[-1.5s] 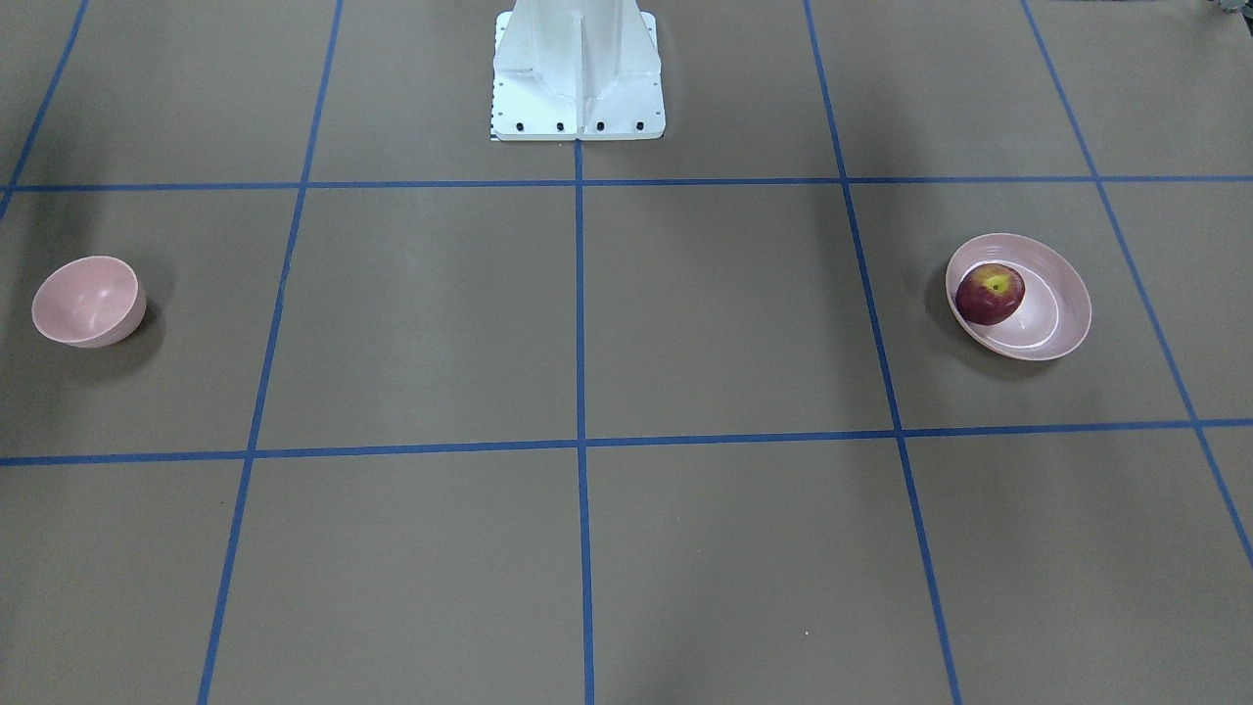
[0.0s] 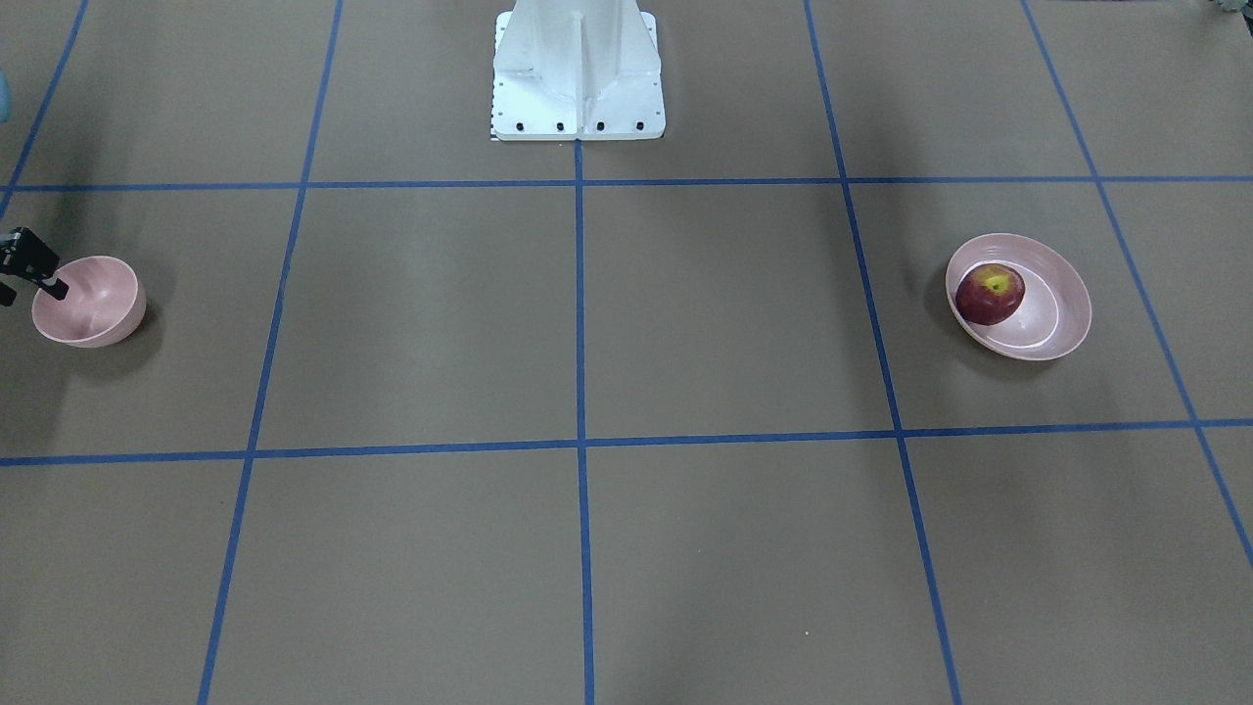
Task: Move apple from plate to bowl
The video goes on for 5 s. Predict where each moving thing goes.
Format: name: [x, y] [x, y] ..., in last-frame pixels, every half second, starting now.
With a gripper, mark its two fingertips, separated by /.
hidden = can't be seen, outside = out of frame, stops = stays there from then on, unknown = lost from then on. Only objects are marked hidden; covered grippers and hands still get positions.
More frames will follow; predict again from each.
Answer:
small pink bowl: [88, 302] [108, 303] [163, 307] [296, 316] [433, 313] [571, 308] [582, 309] stops
robot's right gripper: [29, 302]/outside [24, 309]/[17, 310] [69, 323]/[66, 324] [217, 324]/[214, 324] [438, 303]/[436, 303] [527, 312]/[525, 311] [535, 314]/[533, 314] [535, 317]/[530, 317] [559, 321]/[508, 317] [508, 310]/[429, 304] [266, 368]/[167, 373]

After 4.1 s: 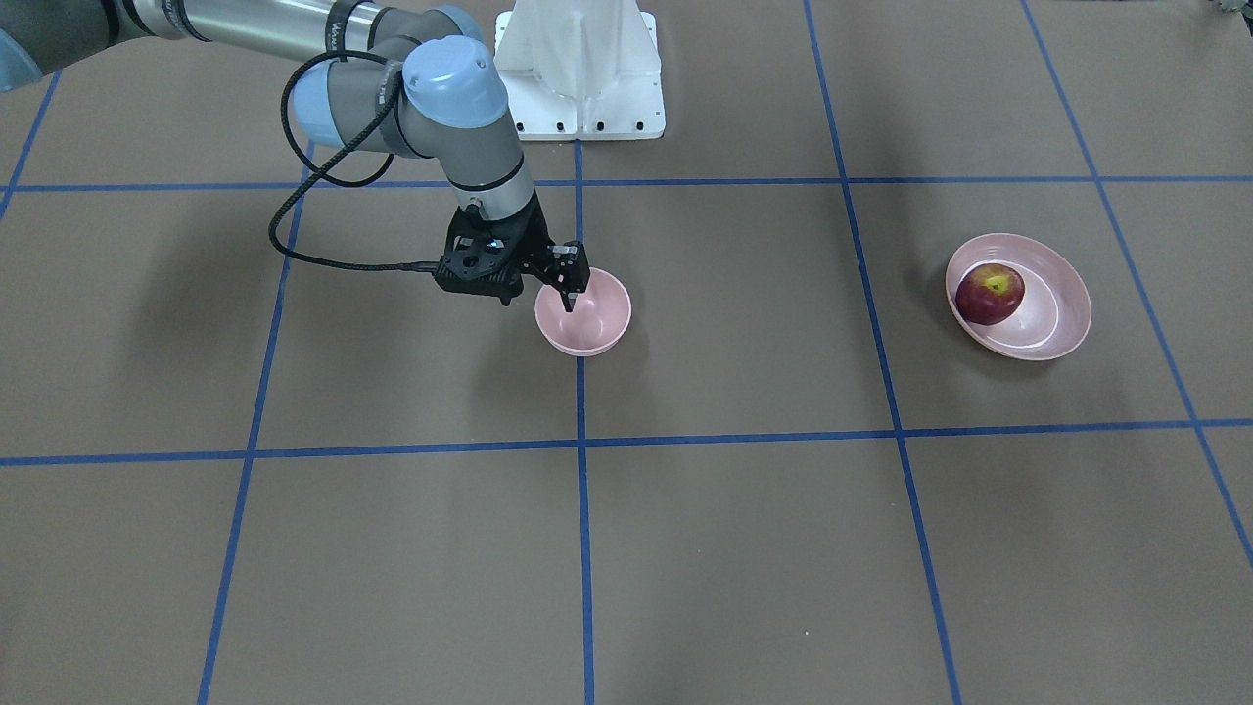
red apple: [989, 294] [989, 294] [989, 294] [989, 294] [989, 294] [989, 294] [989, 294] [991, 294] [993, 295] [994, 296] [924, 282]
robot's left gripper: outside/[1241, 215] outside outside/[1251, 229] outside/[1220, 237] [1185, 288]/[1119, 276] [1066, 316]/[1002, 306] [1017, 322]/[953, 312] [1003, 318]/[940, 308] stops
robot's right gripper: [559, 318]/[503, 313] [480, 317]/[398, 312] [206, 372]/[104, 380] outside outside stops

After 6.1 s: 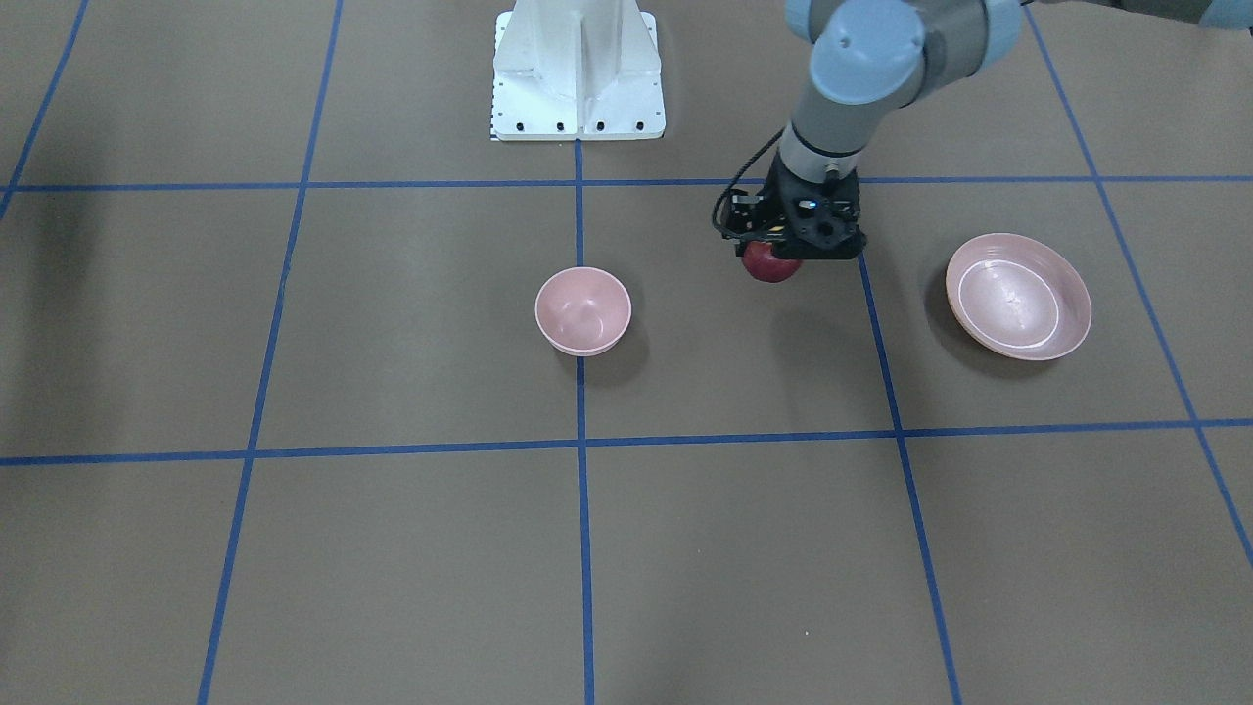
red apple: [771, 253] [696, 273] [620, 294] [580, 307] stops
robot's left gripper: [790, 269]/[732, 267] [659, 279]/[600, 281] [606, 311]/[547, 313] [597, 313]/[538, 314] [598, 313]/[539, 314] [603, 314]/[534, 315] [655, 284]/[586, 281] [836, 256]/[764, 245] [1069, 271]/[991, 253] outside/[1191, 244] outside/[1248, 232]

